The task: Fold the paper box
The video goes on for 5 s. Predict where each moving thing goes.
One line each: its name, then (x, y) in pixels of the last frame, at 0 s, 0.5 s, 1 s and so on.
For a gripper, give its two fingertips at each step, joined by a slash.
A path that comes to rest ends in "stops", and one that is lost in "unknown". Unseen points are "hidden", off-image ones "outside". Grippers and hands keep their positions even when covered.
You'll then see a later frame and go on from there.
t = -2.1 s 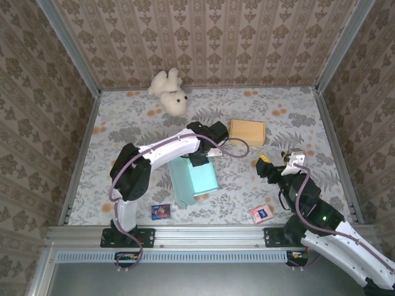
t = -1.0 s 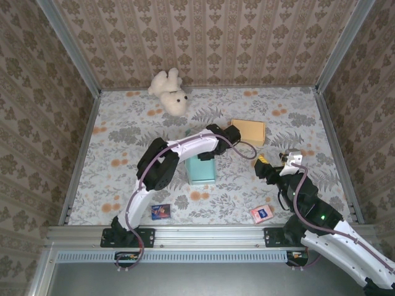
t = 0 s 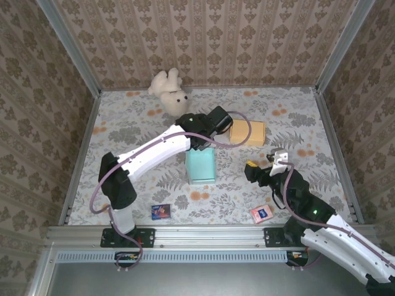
robot's left gripper: (195, 127)/(201, 136) (179, 139)/(191, 143) (185, 149)/(192, 150) (189, 141)/(189, 141) (182, 144)/(182, 144) (180, 141)/(180, 141) (183, 146)/(183, 146) (185, 147)/(185, 147) (185, 149)/(185, 149) (187, 149)/(186, 153) (171, 106)/(181, 119)
robot's right gripper: (248, 161)/(266, 156) (240, 164)/(257, 156) (237, 166)/(254, 157) (234, 166)/(250, 156) (227, 155)/(237, 143) (216, 148)/(219, 137) (214, 150)/(215, 140) (209, 157)/(209, 147) (205, 158)/(205, 152) (206, 155)/(206, 154) (213, 157)/(213, 156)

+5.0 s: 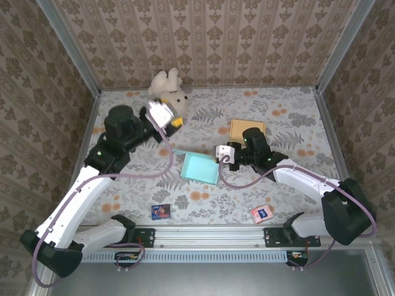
light turquoise paper box: (200, 167) (200, 168) (199, 170) (199, 174) (200, 176) (200, 176) (198, 174) stops
robot's left gripper: (170, 105)/(180, 118) (146, 134)/(162, 126) (168, 153)/(182, 143) (180, 156)/(192, 146) (182, 162)/(193, 151) (181, 165)/(192, 155) (177, 158)/(188, 148) (175, 162)/(186, 153) (175, 162)/(185, 153) (172, 166)/(182, 157) (167, 170)/(178, 162)
robot's right gripper: (213, 157)/(213, 156) (214, 158)/(214, 157) (212, 159)/(213, 157) (214, 161)/(214, 160) (214, 163)/(215, 162) (214, 165)/(214, 163) (210, 162)/(211, 160) (212, 168)/(213, 158) (223, 163)/(226, 150) (221, 145)/(232, 139) (209, 162)/(222, 158)

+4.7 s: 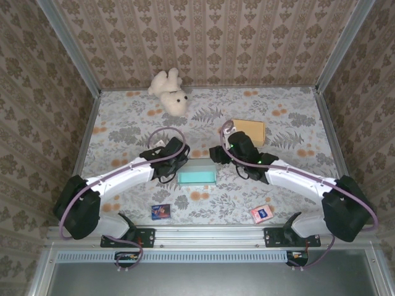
light turquoise paper box: (197, 171) (197, 172) (198, 176) (200, 173) (202, 171) stops
robot's left gripper: (169, 166)/(180, 158) (166, 172)/(177, 164) (166, 175)/(177, 167) (172, 164)/(184, 157) (168, 166)/(187, 156) (176, 177)/(193, 164) (176, 181)/(193, 168) (179, 177)/(196, 165) (183, 178)/(200, 166) (186, 177)/(203, 165) (182, 178)/(200, 165)
robot's right gripper: (212, 149)/(224, 146) (211, 165)/(224, 162) (212, 170)/(224, 167) (214, 164)/(226, 163) (215, 163)/(228, 162) (215, 163)/(228, 162) (215, 163)/(228, 163) (215, 164)/(227, 163) stops

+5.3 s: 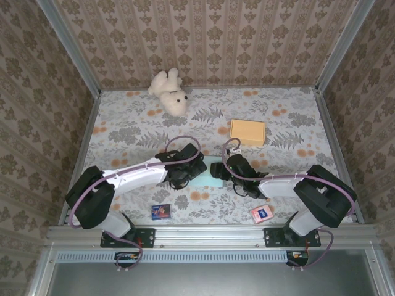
robot's right gripper: (213, 166)/(226, 166) (213, 168)/(225, 168) (212, 169)/(224, 169) (212, 169)/(224, 170) (211, 169)/(223, 170) (211, 169)/(223, 169) (214, 170)/(226, 169) (219, 175)/(231, 174) (219, 181)/(229, 179) (218, 182)/(226, 181) (218, 182)/(226, 181)

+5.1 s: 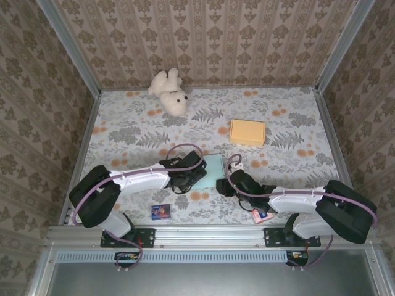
light turquoise paper box: (206, 172) (206, 172) (203, 171) (198, 168) (196, 167) stops
robot's left gripper: (187, 183)/(199, 173) (187, 184)/(199, 173) (186, 183)/(198, 173) (185, 180)/(196, 170) (184, 178)/(196, 168) (177, 172)/(192, 163) (169, 152)/(184, 147) (186, 151)/(199, 149) (194, 150)/(206, 148) (190, 150)/(203, 147) (176, 161)/(190, 157)
robot's right gripper: (218, 182)/(226, 181) (218, 182)/(225, 181) (216, 178)/(224, 177) (211, 172)/(221, 169) (210, 169)/(220, 165) (213, 167)/(221, 166) (219, 169)/(220, 169) (214, 162)/(214, 162) (213, 162)/(213, 162) (214, 162)/(214, 162) (219, 171)/(219, 171)

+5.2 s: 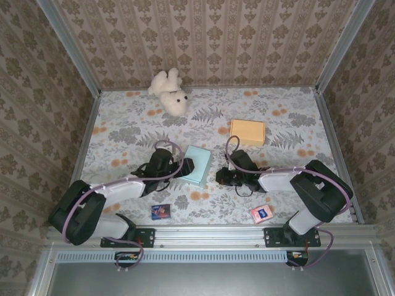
robot's left gripper: (176, 167)/(191, 163) (176, 168)/(192, 166) (175, 174)/(191, 171) (176, 176)/(192, 174) (178, 177)/(194, 175) (184, 176)/(201, 174) (182, 176)/(199, 173) (176, 171)/(193, 167) (176, 156)/(192, 151) (187, 153)/(202, 149) (199, 152)/(213, 151)
robot's right gripper: (216, 178)/(216, 178) (207, 185)/(207, 185) (206, 185)/(206, 185) (206, 184)/(206, 185) (206, 184)/(206, 184) (205, 184)/(206, 184) (206, 183)/(206, 183) (216, 176)/(216, 176) (225, 159)/(225, 159) (220, 159)/(220, 159) (222, 157)/(222, 157)

